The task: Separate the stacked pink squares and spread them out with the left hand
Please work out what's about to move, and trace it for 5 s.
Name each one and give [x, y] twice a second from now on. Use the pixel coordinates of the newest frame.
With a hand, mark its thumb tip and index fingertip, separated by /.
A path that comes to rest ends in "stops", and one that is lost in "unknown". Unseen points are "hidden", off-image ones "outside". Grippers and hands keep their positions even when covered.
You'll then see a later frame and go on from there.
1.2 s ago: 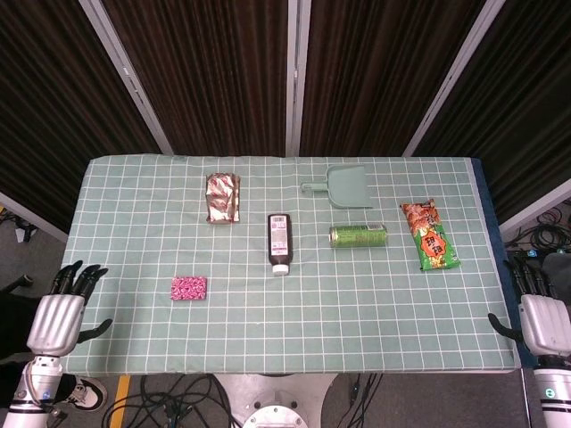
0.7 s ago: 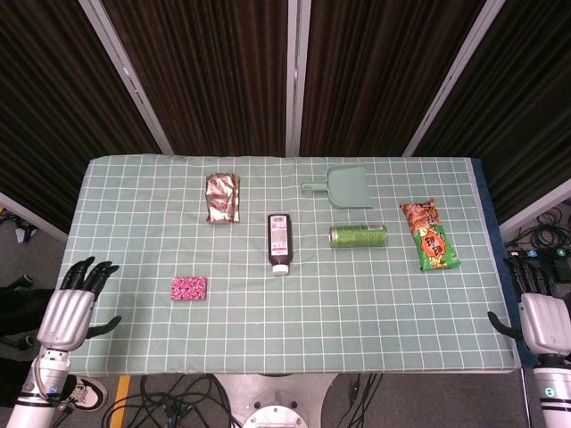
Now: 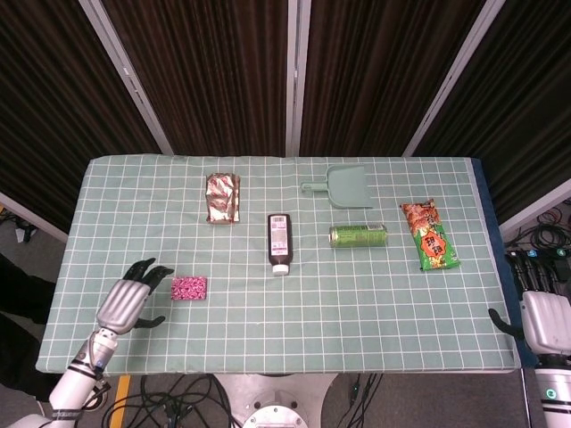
pink patterned square cards: [188, 288] [188, 288] [188, 288] [188, 288] [188, 288] [188, 288] [188, 287] [186, 283] [171, 264] [160, 259] [159, 259]
left hand: [164, 318]/[173, 271] [184, 313]/[195, 268] [187, 309]/[198, 268] [188, 305]/[199, 268] [189, 303]/[198, 269] [190, 302]/[198, 270] [191, 300]/[197, 271] [188, 296]/[194, 266] [174, 277]/[178, 247] [165, 269]/[167, 234] [174, 287]/[180, 247]

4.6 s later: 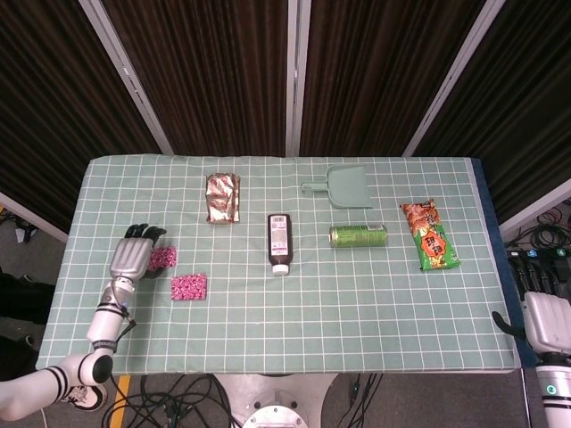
pink patterned square cards: [188, 287] [188, 287] [188, 287] [188, 287] [188, 287] [188, 287] [189, 286] [177, 287] [159, 293] [150, 303] [152, 298]
left hand: [164, 268]/[166, 232] [177, 292]/[184, 251] [186, 307]/[196, 263] [190, 307]/[199, 264] [192, 304]/[199, 263] [191, 301]/[198, 264] [192, 300]/[198, 265] [180, 302]/[184, 265] [159, 307]/[163, 268] [145, 315]/[149, 272] [129, 302]/[128, 253]

